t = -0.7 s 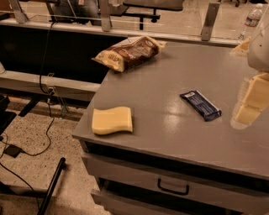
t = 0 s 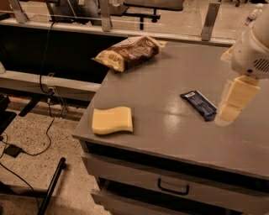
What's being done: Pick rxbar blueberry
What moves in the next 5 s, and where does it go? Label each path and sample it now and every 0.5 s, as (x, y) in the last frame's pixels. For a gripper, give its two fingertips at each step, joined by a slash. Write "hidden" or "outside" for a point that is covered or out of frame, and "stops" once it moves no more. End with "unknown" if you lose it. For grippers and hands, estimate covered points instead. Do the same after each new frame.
robot gripper: (221, 122)/(222, 58) (211, 124)/(215, 68) (200, 125)/(208, 78) (194, 124)/(203, 90) (197, 115)/(203, 100) (198, 113)/(203, 102) (199, 112)/(203, 103) (198, 113)/(203, 103) (197, 119)/(204, 97) (195, 126)/(205, 89) (195, 128)/(206, 86)

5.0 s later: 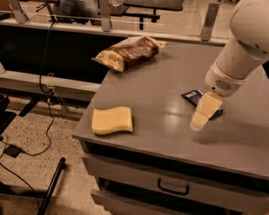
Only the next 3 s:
dark blue snack bar: (203, 105) (202, 105) (202, 105) (201, 109) (202, 108) (202, 102) (201, 99)
robot gripper: (195, 128)/(206, 86) (194, 125)/(205, 90) (192, 123)/(203, 94) (195, 118)/(202, 101) (197, 113)/(203, 101) (197, 107)/(204, 96) (197, 105)/(203, 93)

